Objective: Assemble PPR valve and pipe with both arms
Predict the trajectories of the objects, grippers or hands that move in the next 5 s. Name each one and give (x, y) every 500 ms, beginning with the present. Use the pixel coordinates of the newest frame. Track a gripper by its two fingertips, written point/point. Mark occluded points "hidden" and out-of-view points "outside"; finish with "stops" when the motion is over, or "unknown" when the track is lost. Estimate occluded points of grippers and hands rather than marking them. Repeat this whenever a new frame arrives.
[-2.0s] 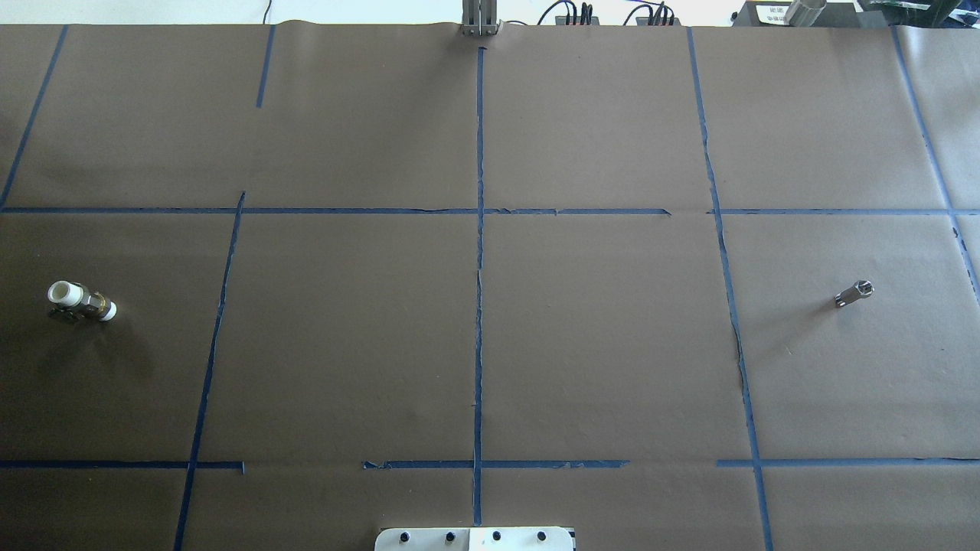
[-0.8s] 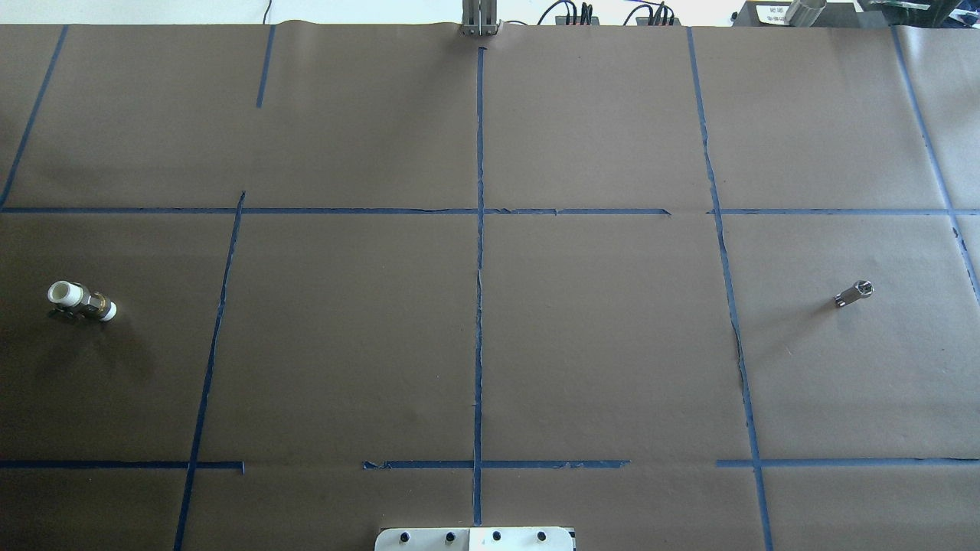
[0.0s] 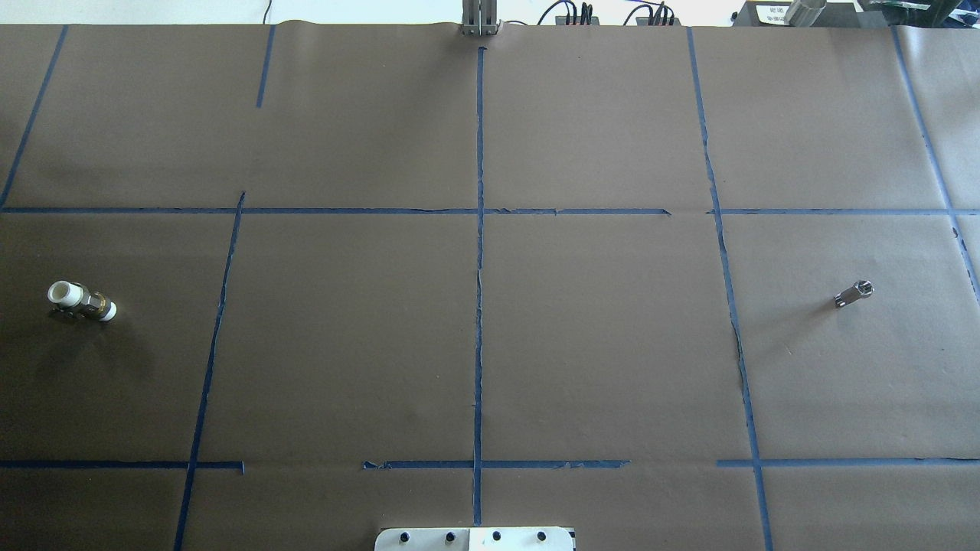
white and brass PPR valve: (83, 302) (83, 302) (83, 302) (83, 302) (83, 302) (83, 302) (83, 302) (83, 302) (83, 302) (86, 297) (159, 268)
robot's left gripper: outside outside (9, 255)/(68, 262) (33, 273)/(92, 281) (32, 279)/(90, 287) (37, 287)/(95, 294) (39, 288)/(96, 296) (39, 288)/(95, 295) (58, 294)/(83, 297) (62, 290)/(84, 293) (135, 257)/(160, 256)

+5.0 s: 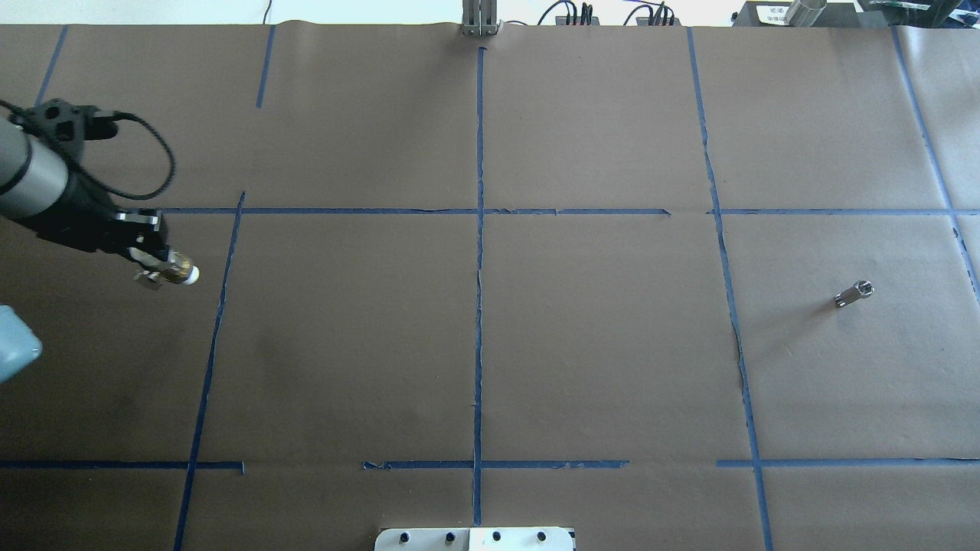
white and brass PPR valve: (164, 266) (332, 270) (446, 276) (475, 289) (476, 299) stops
robot's left gripper: (145, 256)/(170, 256) (320, 263)/(346, 260) (445, 268)/(468, 265) (465, 284)/(487, 282) (469, 291)/(491, 289) (467, 293)/(490, 290) (452, 293)/(503, 287) (419, 288)/(481, 282) (283, 258)/(348, 266) (78, 208)/(142, 227) outside
robot's right gripper: outside outside outside outside outside outside outside outside outside outside (940, 209)/outside

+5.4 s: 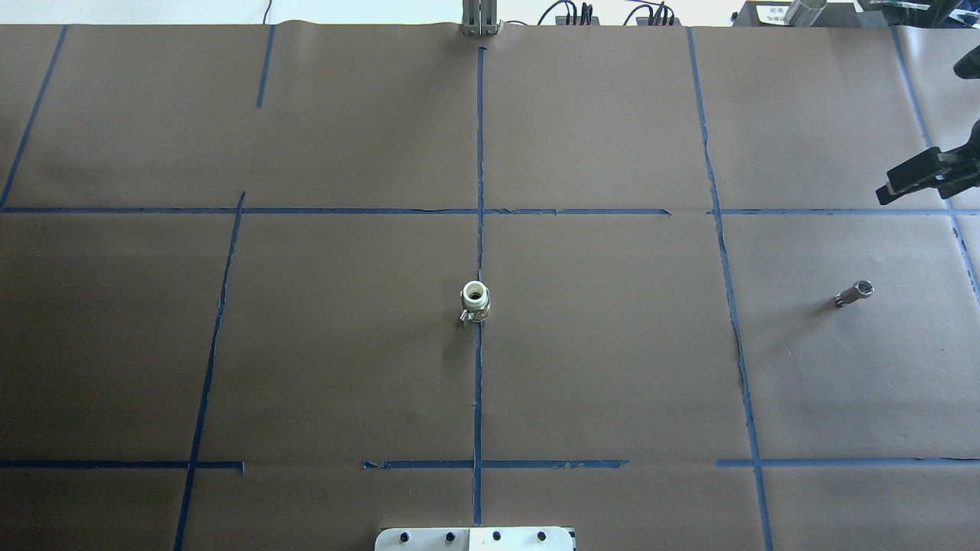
small metal pipe fitting: (854, 292) (854, 292) (854, 292) (854, 292) (854, 292) (855, 291) (846, 278) (791, 247) (684, 227) (579, 232) (503, 236)
robot's right gripper: (878, 201)/(934, 196) (840, 247)/(896, 242) (826, 282)/(879, 273) (833, 292)/(883, 280) (837, 295)/(881, 283) (847, 294)/(868, 289) (842, 285)/(857, 281) (792, 239)/(810, 236) (669, 222)/(688, 223) (559, 229)/(579, 232) (476, 226)/(495, 231)

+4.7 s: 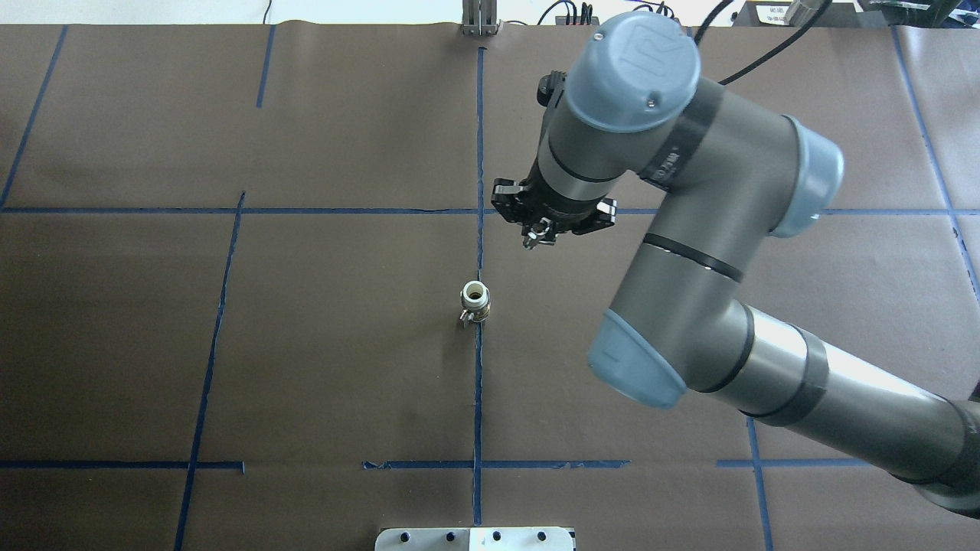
small metal pipe fitting: (537, 234) (496, 243) (477, 260) (470, 271) (472, 277) (473, 280) (473, 283) stops
robot's right gripper: (525, 228)/(545, 232) (455, 234)/(474, 239) (456, 257)/(475, 262) (459, 268)/(477, 272) (461, 276)/(480, 280) (463, 277)/(481, 282) (462, 282)/(481, 286) (463, 288)/(482, 292) (466, 290)/(485, 293) (448, 284)/(500, 295) (449, 261)/(513, 273)

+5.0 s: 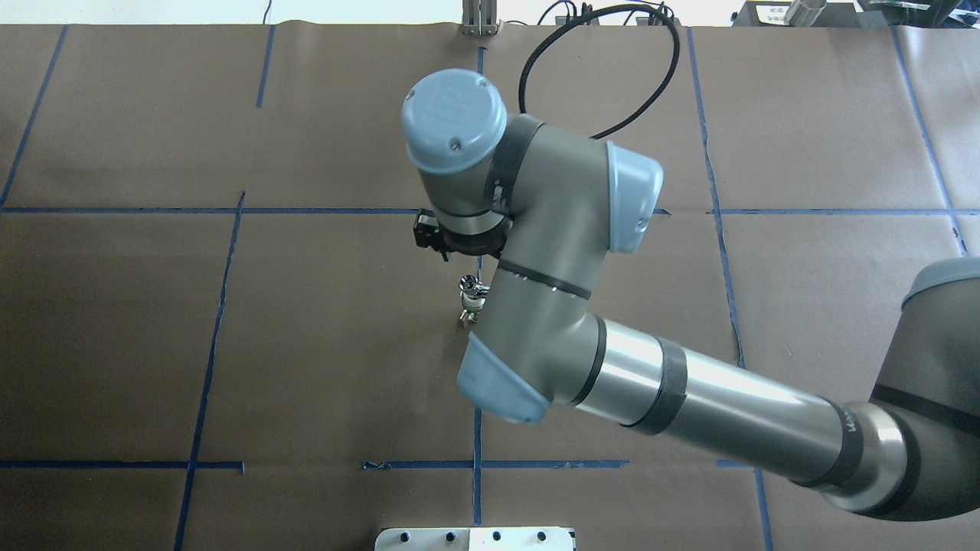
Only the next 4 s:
robot's right gripper: (452, 257)/(517, 269) (565, 192)/(630, 194) (755, 185)/(819, 173) (978, 225)/outside outside outside outside outside outside

